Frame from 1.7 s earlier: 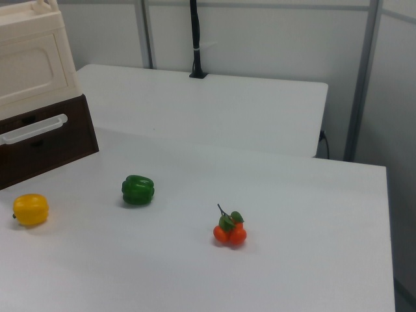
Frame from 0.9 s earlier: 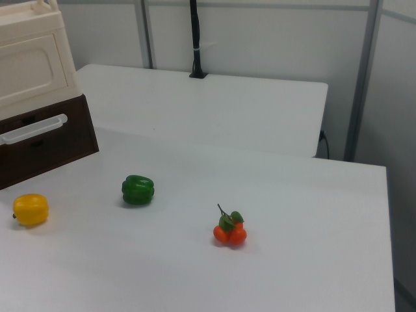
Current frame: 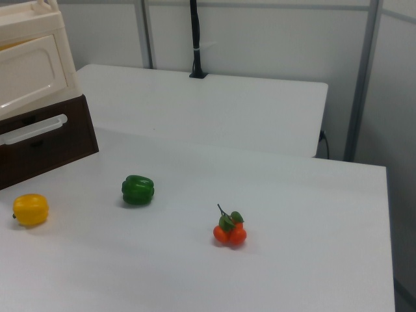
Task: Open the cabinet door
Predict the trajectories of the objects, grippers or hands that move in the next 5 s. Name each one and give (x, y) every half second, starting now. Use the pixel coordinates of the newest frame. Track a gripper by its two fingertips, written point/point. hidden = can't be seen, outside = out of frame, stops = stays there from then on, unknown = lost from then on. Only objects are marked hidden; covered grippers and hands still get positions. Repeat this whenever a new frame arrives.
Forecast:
cream cabinet door: (27, 74) (27, 75) (27, 75) (28, 76) (28, 76) (36, 78) (44, 80) (58, 79) (72, 78) (73, 77) (75, 76)
gripper: outside outside (14, 85)/outside outside (1, 72)/outside (18, 75)/outside (49, 81)/(12, 83) (79, 76)/(43, 81) (106, 71)/(72, 77) (117, 62)/(84, 69) (76, 89)/(37, 92)

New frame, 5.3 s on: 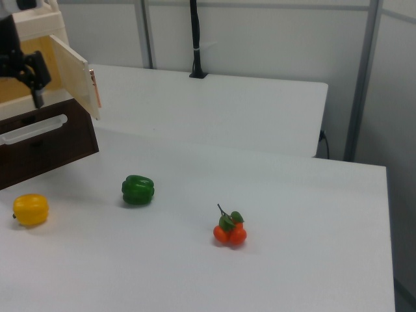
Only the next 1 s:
gripper: (40, 107)/outside (38, 107)/outside (63, 108)/(26, 102)

